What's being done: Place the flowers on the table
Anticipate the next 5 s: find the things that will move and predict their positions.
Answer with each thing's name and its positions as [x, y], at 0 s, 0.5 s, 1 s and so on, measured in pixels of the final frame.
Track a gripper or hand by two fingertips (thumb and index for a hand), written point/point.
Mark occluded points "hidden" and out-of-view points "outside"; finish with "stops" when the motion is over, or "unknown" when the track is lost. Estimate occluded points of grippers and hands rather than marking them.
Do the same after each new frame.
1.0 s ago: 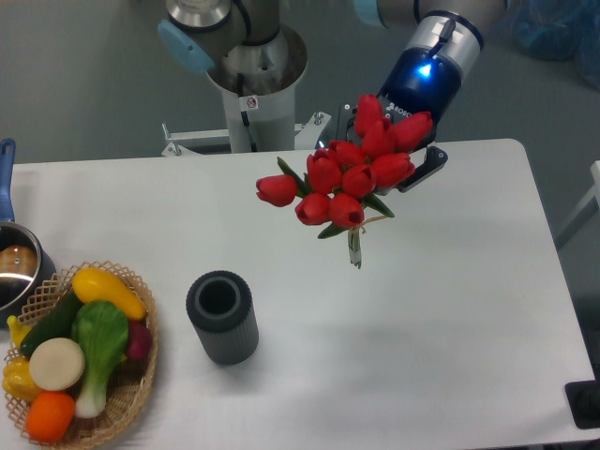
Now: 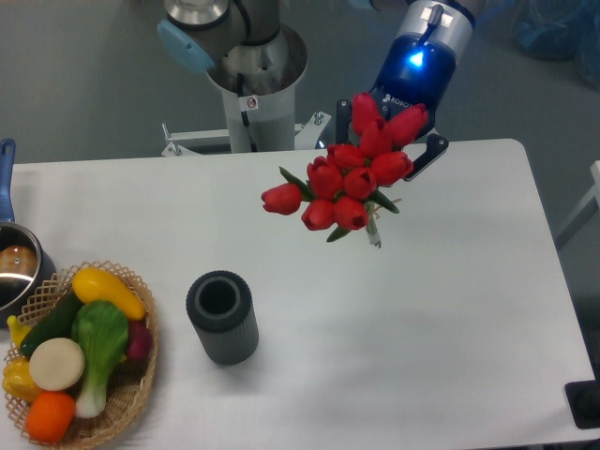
red tulip bouquet: [352, 174] [358, 194] [351, 236] [340, 253] [345, 268] [362, 281] [366, 292] [366, 295] [382, 320] stops
dark ribbed cylindrical vase: [222, 317] [222, 317] [222, 317] [222, 317] [222, 317] [222, 317] [222, 317] [221, 315] [220, 306] [215, 327] [215, 335]
human hand: outside outside outside outside outside outside [184, 448]/[222, 409] [175, 388]/[245, 351] [195, 331]/[259, 309] [190, 346]/[251, 323] outside
gripper: [369, 201]/[351, 194] [384, 207]/[366, 202] [372, 243]/[359, 239] [349, 260]/[335, 254] [371, 267]/[358, 261] [384, 287]/[369, 279] [382, 297]/[366, 287] [384, 301]/[362, 287] [399, 305]/[358, 281] [415, 292]/[367, 268] [461, 242]/[403, 226]

